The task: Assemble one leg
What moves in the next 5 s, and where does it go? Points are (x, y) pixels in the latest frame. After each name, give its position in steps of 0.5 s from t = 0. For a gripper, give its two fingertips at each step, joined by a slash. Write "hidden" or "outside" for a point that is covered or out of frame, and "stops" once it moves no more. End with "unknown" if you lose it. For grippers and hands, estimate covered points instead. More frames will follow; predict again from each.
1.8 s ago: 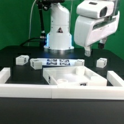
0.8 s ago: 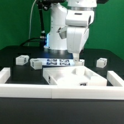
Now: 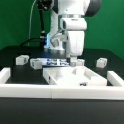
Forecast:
white square tabletop: (73, 77) (73, 77) (71, 77) (68, 77) (70, 77) (79, 77) (89, 78) (88, 78) (87, 78) stops
gripper: (72, 67)/(68, 63) (71, 73)/(68, 69) (67, 75)/(64, 71) (66, 73)/(65, 72) (65, 73)/(65, 72) (75, 73)/(75, 73) (87, 75)/(86, 74) (87, 76)/(86, 73) (87, 78)/(85, 72) (90, 63)/(90, 59) (89, 59)/(91, 56)

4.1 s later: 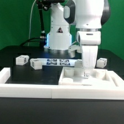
gripper: (87, 78)/(85, 72) (90, 59)/(91, 56) (88, 59)/(92, 56) (85, 60)/(98, 59) (84, 60)/(99, 59) (89, 59)/(105, 59) (90, 59)/(106, 60) (91, 59)/(107, 60) (91, 57)/(106, 58) (93, 58)/(108, 60) (92, 62)/(107, 64)

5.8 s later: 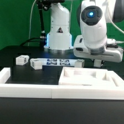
white table leg with tags: (98, 62) (97, 61) (96, 55) (96, 53) (96, 52) (99, 52) (104, 49) (102, 50) (102, 50) (101, 51) (101, 55)
gripper: (96, 63)/(102, 64) (93, 60)/(99, 61) (93, 54)/(100, 55) (91, 54)/(98, 55) (92, 49)/(100, 49) (96, 49)/(104, 49) (100, 47)/(108, 46) (97, 48)/(104, 48) (99, 46)/(107, 46) (98, 47)/(106, 47) (99, 50)/(108, 50)

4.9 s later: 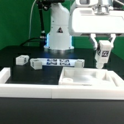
white square tabletop: (86, 78) (86, 78) (86, 78) (86, 78) (86, 78) (86, 78) (84, 78) stops
white table leg with tags: (103, 54) (96, 60) (101, 62) (107, 63) (109, 66) (108, 70) (104, 70) (106, 70) stops
gripper: (99, 49)/(108, 49) (91, 55)/(100, 55) (99, 57)/(109, 57) (100, 58)/(109, 58) (105, 62)/(115, 62) (104, 66)/(113, 66) (100, 67)/(109, 67) (94, 69)/(114, 68) (94, 62)/(114, 62) (95, 60)/(116, 59) (97, 62)/(117, 59)

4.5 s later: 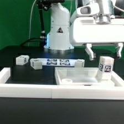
white square tabletop: (83, 78) (83, 78) (83, 78) (85, 78) (89, 78) (91, 78) stops
white table leg with tags: (106, 70) (106, 70) (106, 70) (106, 70) (108, 70) (110, 70) (112, 71) stops
gripper: (95, 60)/(116, 59) (97, 62)/(117, 59) (96, 65)/(116, 62) (102, 65)/(111, 63) (103, 65)/(114, 64) (105, 64)/(115, 65) (108, 64)/(116, 65) (101, 64)/(123, 65) (102, 66)/outside (102, 67)/(123, 66) (108, 67)/(117, 67)

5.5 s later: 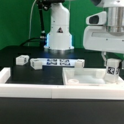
gripper: (110, 67)/(120, 69) (112, 67)/(119, 69) (103, 67)/(123, 70) (100, 67)/(123, 69) (101, 67)/(122, 67) (107, 67)/(116, 67) (108, 67)/(118, 69) (110, 67)/(119, 69) (108, 67)/(122, 70) (102, 68)/outside (103, 68)/(123, 67)

